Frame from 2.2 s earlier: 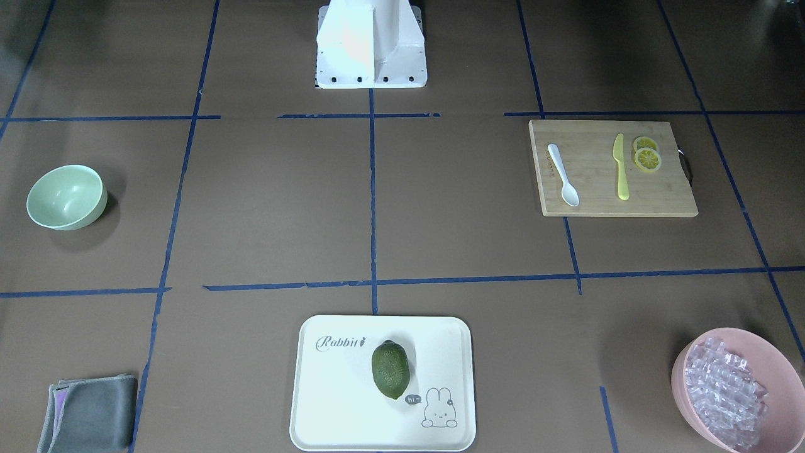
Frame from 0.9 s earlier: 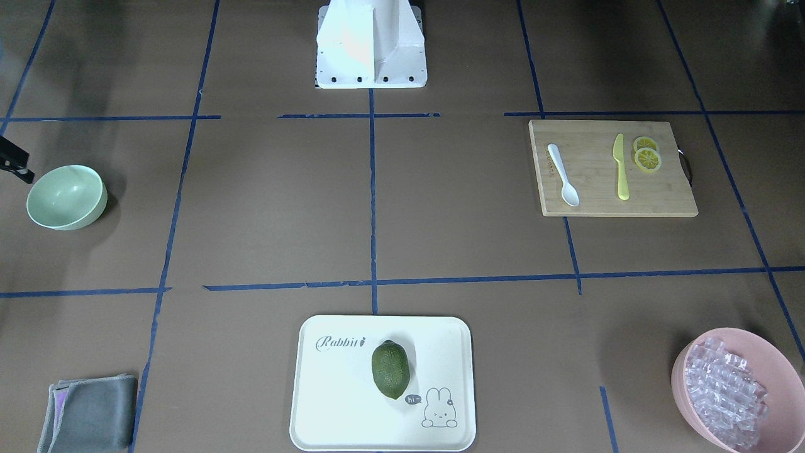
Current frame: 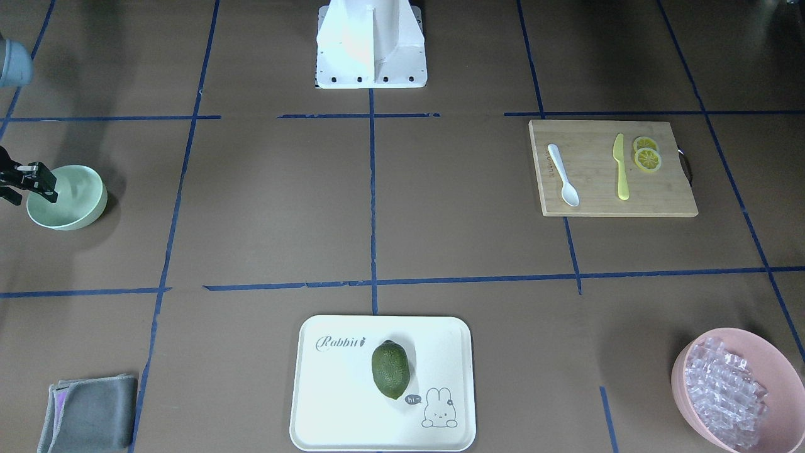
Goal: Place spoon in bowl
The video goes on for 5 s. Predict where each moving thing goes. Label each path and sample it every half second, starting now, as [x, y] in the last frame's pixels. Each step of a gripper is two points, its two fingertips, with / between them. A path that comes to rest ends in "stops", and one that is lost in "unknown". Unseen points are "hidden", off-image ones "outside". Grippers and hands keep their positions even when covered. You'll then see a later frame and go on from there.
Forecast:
light green bowl: [67, 198] [102, 202] [138, 207] [227, 206] [307, 195] [375, 184] [376, 187] stops
robot's right gripper: [45, 190]/[9, 192] [34, 192]/[30, 192] [79, 197]/[76, 197] [179, 205]/[176, 205] [308, 179]/[306, 179] [349, 180]/[347, 180] [349, 182]/[347, 182] [351, 184]/[334, 181] [327, 190]/[282, 184] [184, 216]/[130, 220] [2, 196]/outside

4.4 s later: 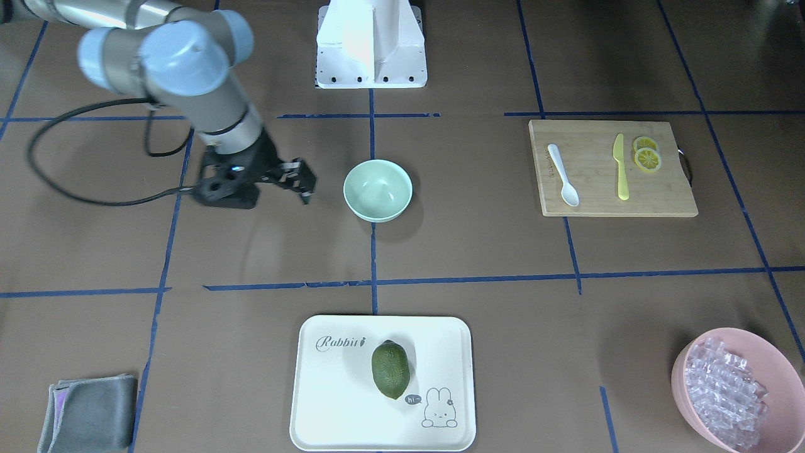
robot's left gripper: outside outside outside [797, 171]/[748, 162] [700, 156]/[655, 154] [637, 164]/[595, 166] [608, 175]/[567, 176] [594, 173]/[554, 174] [582, 174]/[550, 174] [571, 178]/[550, 178] [568, 178]/[552, 178]
robot's right gripper: [233, 210]/[183, 211] [53, 208]/outside outside outside stops

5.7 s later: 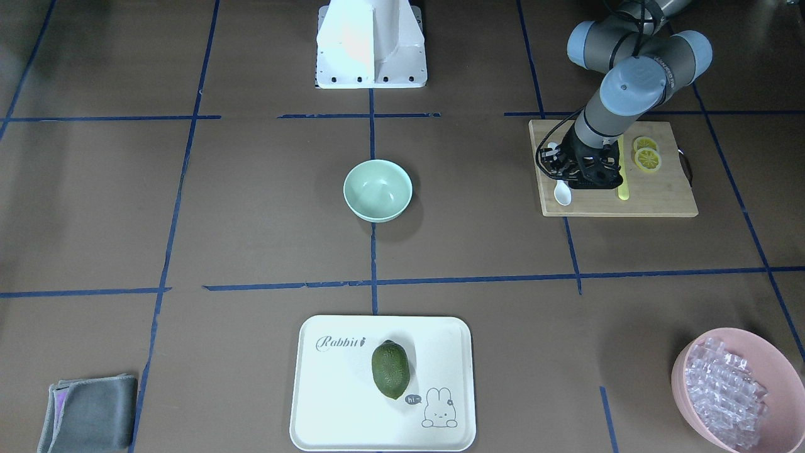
white plastic spoon: [558, 176] [503, 171] [447, 166] [415, 174] [383, 182] stops
robot's left gripper: [554, 176]/[547, 176] [498, 176]/[491, 175] [415, 166]/[409, 164] [386, 166]/[378, 164] [398, 171]/[358, 162] [437, 175]/[393, 165] [562, 181]/[517, 166] [729, 165]/[679, 155] outside/[791, 137] outside outside

